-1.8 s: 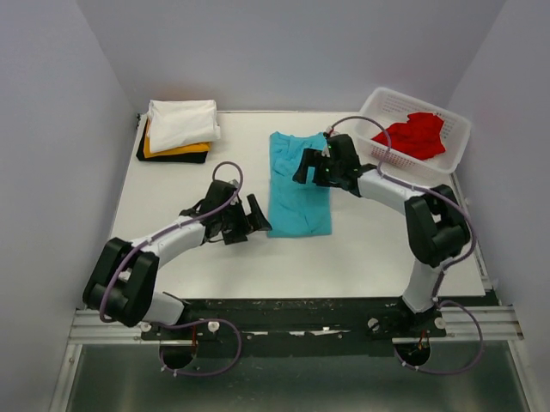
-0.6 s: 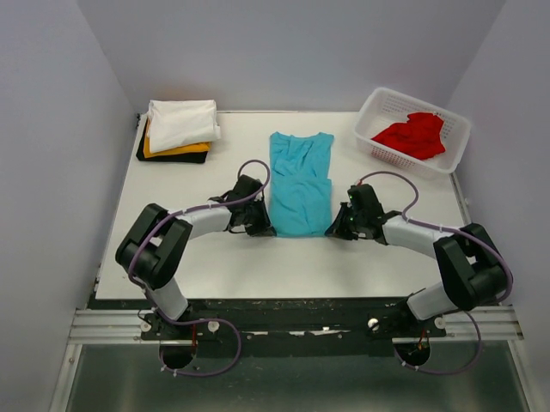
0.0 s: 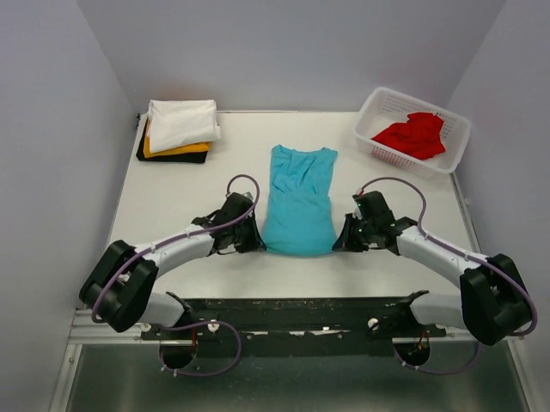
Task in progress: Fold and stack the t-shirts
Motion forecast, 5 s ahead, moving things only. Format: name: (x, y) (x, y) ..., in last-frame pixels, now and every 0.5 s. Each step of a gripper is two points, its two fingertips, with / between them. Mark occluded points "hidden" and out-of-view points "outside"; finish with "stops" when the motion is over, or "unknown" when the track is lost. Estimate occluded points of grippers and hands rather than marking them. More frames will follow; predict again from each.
teal t-shirt: (300, 201) (302, 226) (303, 211) (305, 197) (304, 191) (303, 191) (305, 206) (306, 221) (308, 235) stops
robot's left gripper: (264, 247)/(265, 247) (266, 271)/(266, 271) (274, 209)/(274, 209) (277, 176)/(277, 176) (282, 159)/(283, 158) (270, 155)/(293, 146) (283, 177)/(304, 169) (284, 220)/(304, 213) (281, 233)/(304, 229) stops
robot's right gripper: (335, 248)/(335, 248) (334, 264)/(334, 264) (347, 212)/(347, 212) (351, 184)/(352, 184) (347, 179)/(347, 179) (334, 164)/(356, 174) (309, 171)/(324, 181) (315, 187)/(332, 197) (333, 205)/(351, 212) (333, 239)/(341, 243) (332, 238)/(336, 241)

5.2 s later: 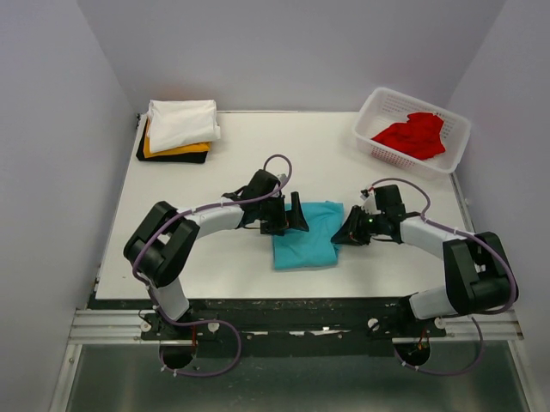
robot's left gripper: (285, 233)/(308, 229) (283, 232)/(306, 227) (284, 231)/(306, 226) (284, 231)/(307, 227) (287, 246)/(310, 245) (288, 250)/(312, 249) (287, 250)/(311, 248) (286, 249)/(310, 247) (280, 246)/(304, 246) (285, 213)/(309, 209) (277, 214)/(301, 209)
robot's right gripper: (332, 239)/(334, 240) (344, 240)/(344, 240) (358, 235)/(359, 235) (347, 231)/(360, 236) (347, 253)/(354, 256) (339, 242)/(344, 245) (340, 250)/(340, 250) (356, 252)/(356, 253) (345, 217)/(369, 227) (324, 199)/(342, 211) (321, 189)/(339, 201)

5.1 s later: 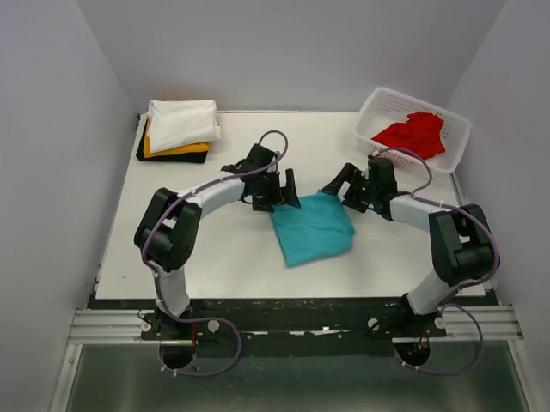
teal t-shirt: (313, 227) (314, 227) (320, 227) (314, 224) (289, 189) (264, 152) (239, 129) (216, 114) (206, 111) (193, 115) (186, 122)
robot's left gripper: (274, 211)/(299, 206) (261, 230)/(287, 223) (285, 232)/(305, 226) (297, 228)/(299, 228) (266, 184)/(267, 184) (237, 126)/(238, 126) (220, 96)/(221, 96) (197, 105)/(199, 106) (183, 100)/(184, 101) (170, 112)/(172, 112) (141, 107)/(169, 103)
robot's right gripper: (324, 190)/(342, 202) (346, 181)/(368, 192) (355, 190)/(380, 202) (356, 193)/(381, 206) (355, 195)/(380, 206) (359, 195)/(384, 207) (359, 201)/(385, 213) (359, 202)/(385, 214) (361, 203)/(387, 214) (363, 204)/(390, 215) (364, 206)/(391, 217)

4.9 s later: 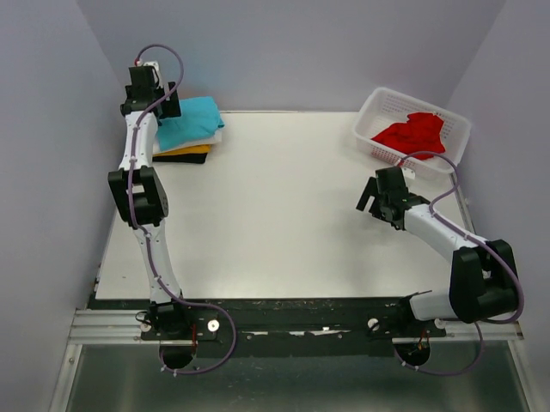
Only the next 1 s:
robot's left gripper: (145, 114)/(173, 110) (142, 104)/(171, 93) (208, 202)/(236, 197)
robot's right gripper: (364, 206)/(391, 217) (368, 200)/(396, 212) (378, 204)/(404, 219)

